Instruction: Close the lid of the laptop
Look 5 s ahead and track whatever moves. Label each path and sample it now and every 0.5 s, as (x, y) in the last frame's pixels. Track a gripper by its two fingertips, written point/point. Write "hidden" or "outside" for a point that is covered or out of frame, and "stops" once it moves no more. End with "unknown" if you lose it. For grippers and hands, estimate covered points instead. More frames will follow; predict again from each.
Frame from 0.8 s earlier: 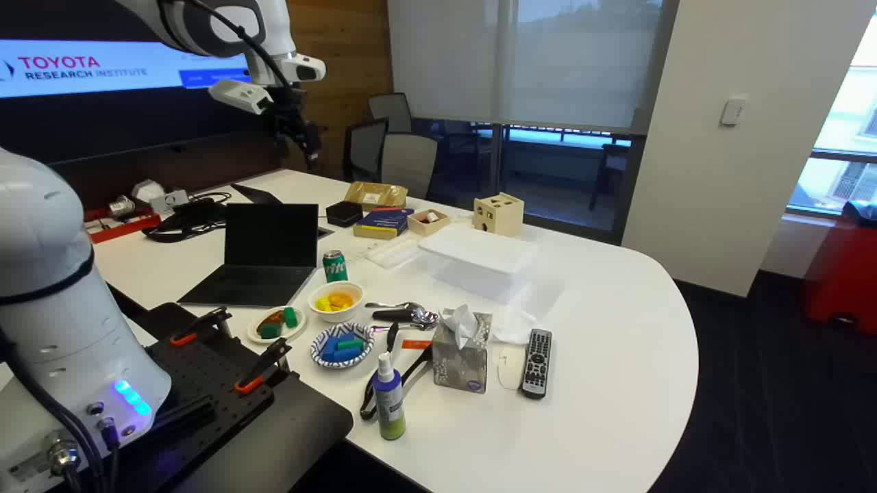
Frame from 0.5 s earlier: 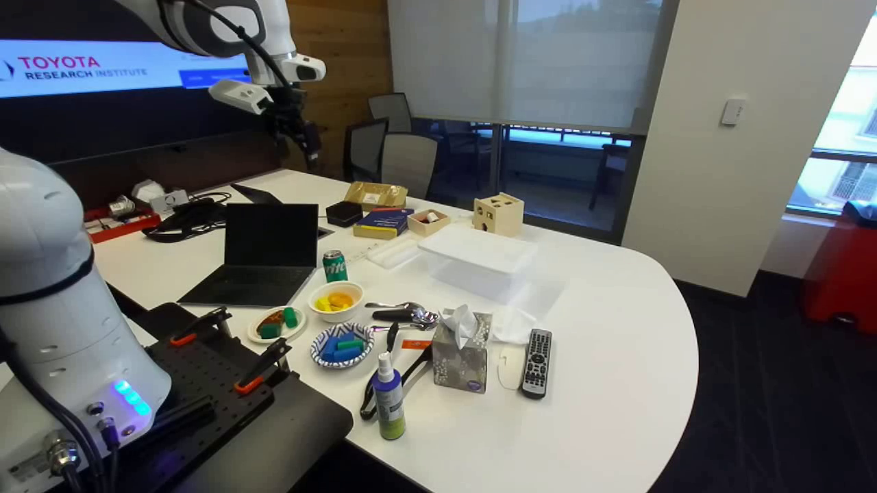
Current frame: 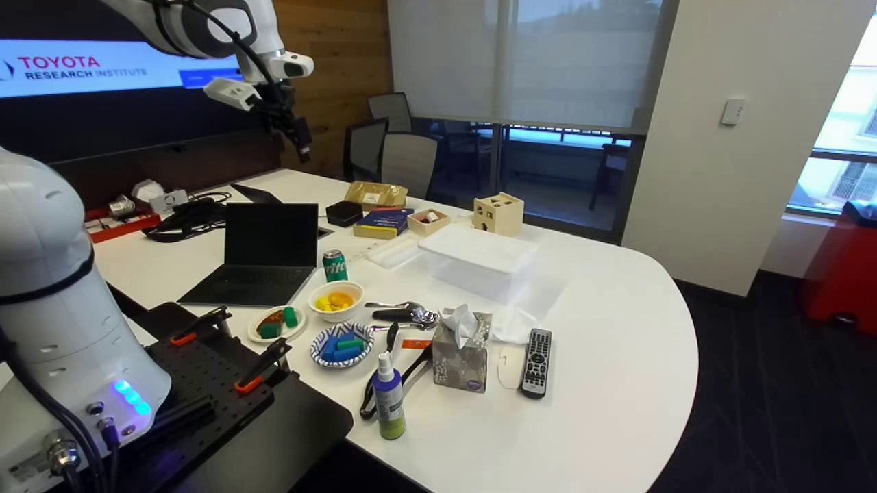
gripper: (307, 162)/(283, 152) (288, 158)/(270, 152) (286, 175)/(268, 171) (287, 192)/(270, 187) (301, 194)/(286, 190) (304, 201)/(290, 199) (303, 209)/(290, 209) (300, 204)/(287, 205) (294, 206)/(279, 207) (286, 211)/(270, 213) (279, 216)/(260, 220)

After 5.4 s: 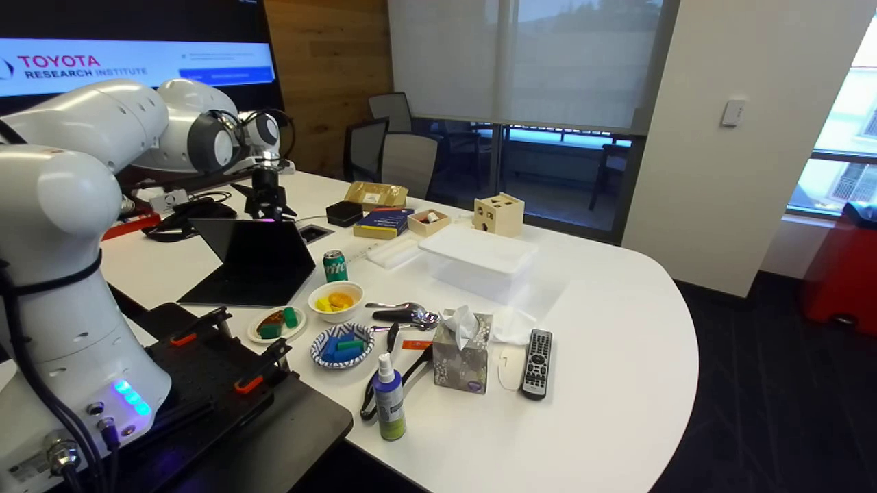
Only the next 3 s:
gray and black laptop: (252, 263) (251, 268) (248, 274) (247, 280) stops
gripper: (276, 221)/(256, 226) (269, 232)/(248, 237) (264, 245)/(242, 251) (259, 270)/(239, 275) (262, 289)/(244, 291) (272, 251)/(256, 251) (281, 203)/(269, 202)

